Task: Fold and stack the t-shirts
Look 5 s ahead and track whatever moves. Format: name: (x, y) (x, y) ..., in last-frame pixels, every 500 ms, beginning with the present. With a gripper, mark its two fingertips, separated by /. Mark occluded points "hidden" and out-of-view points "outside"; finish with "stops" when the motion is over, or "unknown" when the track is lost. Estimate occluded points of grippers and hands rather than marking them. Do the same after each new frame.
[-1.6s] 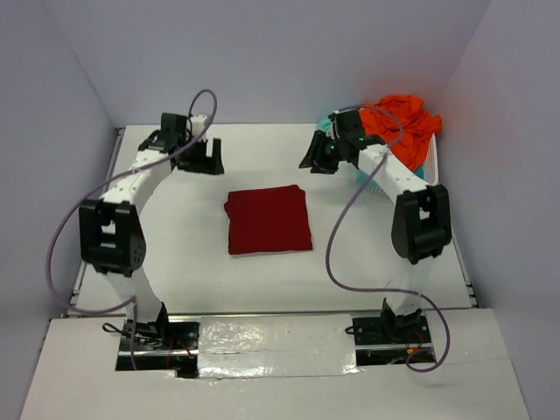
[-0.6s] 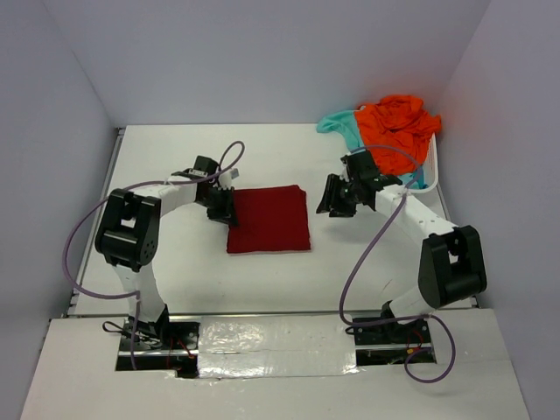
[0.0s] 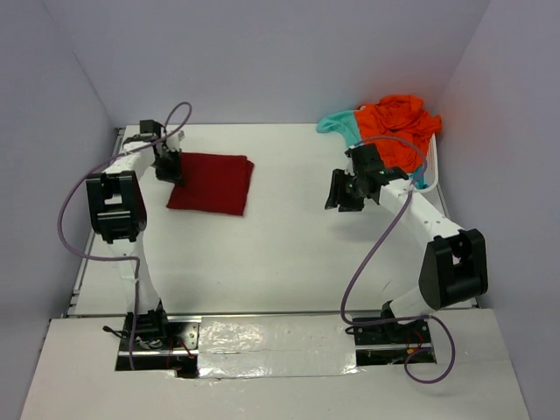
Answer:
dark red folded t-shirt: (211, 183) (176, 163) (151, 149) stops
light turquoise t-shirt: (367, 150) (367, 150) (367, 150) (367, 150) (367, 150) (369, 148) (380, 152) (384, 166) (372, 180) (367, 186) (373, 181)
orange t-shirt: (397, 131) (397, 131) (397, 131) (397, 131) (397, 131) (401, 126) (414, 116) (418, 119) (405, 138) (401, 145) (404, 133)
robot's left gripper: (181, 183)/(181, 183) (130, 164)/(130, 164) (120, 152)/(123, 152) (96, 137)/(122, 139) (111, 131)/(138, 136) (115, 132)/(142, 137) (123, 127)/(150, 131) (120, 114)/(149, 120) (141, 125)/(167, 131) (158, 140)/(182, 146) (158, 144)/(182, 151)
robot's right gripper: (327, 207)/(339, 209) (327, 198)/(340, 200) (328, 193)/(344, 195) (376, 120)/(398, 130) (370, 142)/(380, 149) (386, 136)/(386, 136) (427, 89)/(427, 89) (437, 90)/(437, 90) (389, 125)/(417, 130) (376, 140)/(391, 142) (401, 131)/(401, 131)

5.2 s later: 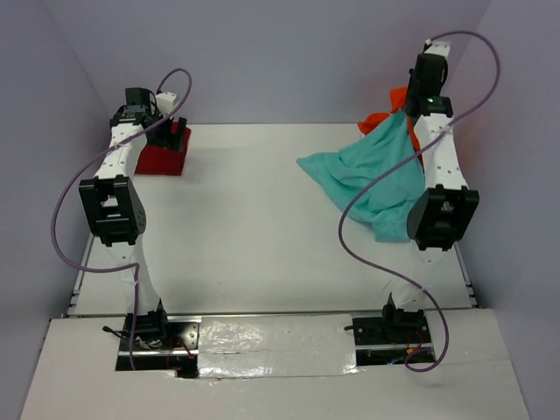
light turquoise t-shirt: (376, 178) (373, 175) (366, 175) (360, 175) (359, 175) (358, 176) (364, 166) (389, 106) (318, 153) (242, 227) (241, 231)
orange t-shirt: (405, 124) (405, 129) (399, 139) (393, 149) (394, 148) (395, 147) (397, 147) (402, 153) (400, 151) stops
robot's left gripper: (159, 141)/(182, 147) (230, 125)/(248, 138) (246, 157)/(262, 168) (208, 141)/(228, 151) (200, 136)/(220, 146) (192, 136)/(212, 144) (187, 136)/(207, 143) (176, 119)/(198, 126) (106, 107)/(136, 110) (151, 134)/(173, 143) (199, 220)/(213, 238)
robot's right gripper: (423, 95)/(423, 95) (423, 77)/(424, 77) (368, 174)/(396, 178) (348, 221)/(373, 231) (350, 217)/(375, 224) (362, 211)/(365, 211) (371, 162)/(371, 162) (441, 17)/(441, 17) (297, 99)/(297, 99) (263, 161)/(286, 165) (246, 193)/(263, 188)

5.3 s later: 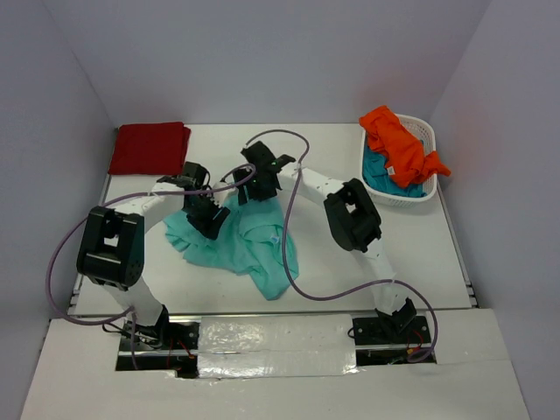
light turquoise t-shirt: (241, 232) (229, 213) (246, 200) (254, 192) (255, 188) (255, 184) (251, 178) (249, 179) (257, 198) (270, 214) (270, 214)
robot's left gripper: (207, 228)/(217, 237) (189, 181)/(189, 181) (193, 127)/(195, 129) (172, 211)/(179, 226) (172, 225)/(183, 244) (175, 224)/(175, 224) (180, 211)/(180, 211) (179, 208)/(179, 208) (179, 192)/(179, 192) (187, 200)/(187, 200) (189, 197)/(189, 197)
robot's right gripper: (241, 205)/(259, 201) (286, 188)/(286, 188) (314, 116)/(314, 116) (338, 211)/(342, 211) (307, 237)/(327, 239) (310, 199)/(310, 199) (305, 189)/(325, 195) (303, 181)/(303, 181) (321, 189)/(321, 189) (267, 195)/(292, 193) (311, 190)/(312, 190)

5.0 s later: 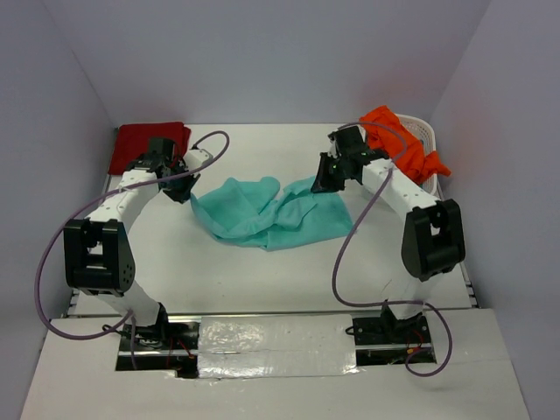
light turquoise t-shirt: (270, 214) (270, 215) (270, 216) (270, 214) (275, 191) (282, 118) (267, 191) (264, 228) (258, 220) stops
robot's left gripper: (189, 197)/(189, 197) (189, 197)/(189, 197) (189, 197)/(189, 197) (188, 197)/(188, 197) (173, 132)/(173, 132) (155, 91)/(155, 91) (161, 223)/(161, 223) (161, 236)/(161, 236) (170, 213)/(170, 213) (137, 197)/(159, 200) (159, 223)/(169, 224)
robot's right gripper: (311, 190)/(312, 190) (311, 195)/(321, 196) (308, 205)/(318, 206) (309, 208)/(309, 208) (318, 123)/(318, 123) (368, 95)/(368, 95) (343, 247)/(343, 247) (336, 250)/(336, 250) (328, 222)/(328, 222) (334, 207)/(354, 212) (317, 269)/(334, 276)

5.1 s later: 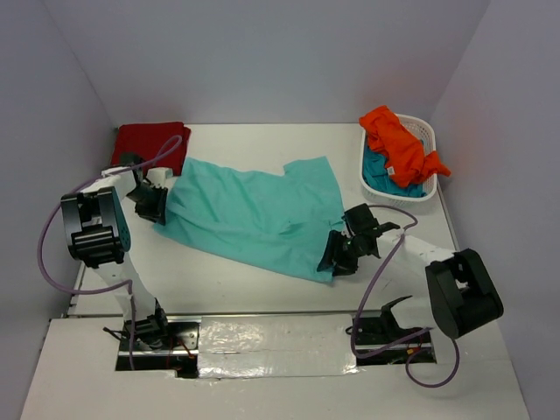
light turquoise t-shirt: (258, 220) (251, 228) (250, 242) (250, 242) (250, 243) (250, 244) (248, 252) (246, 259) (246, 260) (245, 256) (244, 252)
robot's left gripper: (161, 223)/(166, 224) (147, 257)/(147, 257) (128, 261)/(144, 266) (136, 198)/(153, 198) (150, 198)/(166, 194) (171, 206)/(171, 206) (162, 201)/(162, 201) (160, 230)/(160, 230) (148, 232)/(154, 236) (156, 233)/(165, 236) (158, 239)/(158, 239)
robot's right gripper: (318, 269)/(329, 274) (334, 265)/(334, 265) (331, 265)/(352, 274) (296, 158)/(315, 161) (286, 168)/(302, 170) (295, 174)/(295, 174) (325, 203)/(325, 203) (328, 241)/(328, 241) (322, 244)/(322, 244) stops

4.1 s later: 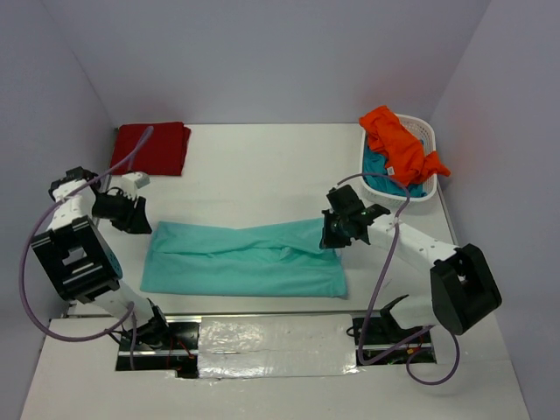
light turquoise t-shirt: (246, 260) (245, 256) (244, 252) (243, 248) (246, 255) (248, 261) stops
robot's left gripper: (146, 227)/(152, 231) (154, 235)/(164, 238) (160, 238)/(160, 238) (159, 196)/(159, 196) (152, 219)/(152, 219) (153, 247)/(156, 249) (137, 223)/(151, 234) (159, 240)/(160, 241) (155, 234)/(156, 234) (150, 218)/(151, 219) (161, 234)/(161, 234)
robot's right gripper: (322, 246)/(322, 246) (322, 247)/(322, 247) (323, 247)/(323, 247) (325, 199)/(325, 199) (332, 235)/(332, 235) (324, 257)/(333, 258) (301, 221)/(302, 221) (292, 232)/(292, 232) (286, 251)/(286, 251) (286, 262)/(286, 262) (277, 266)/(277, 266)

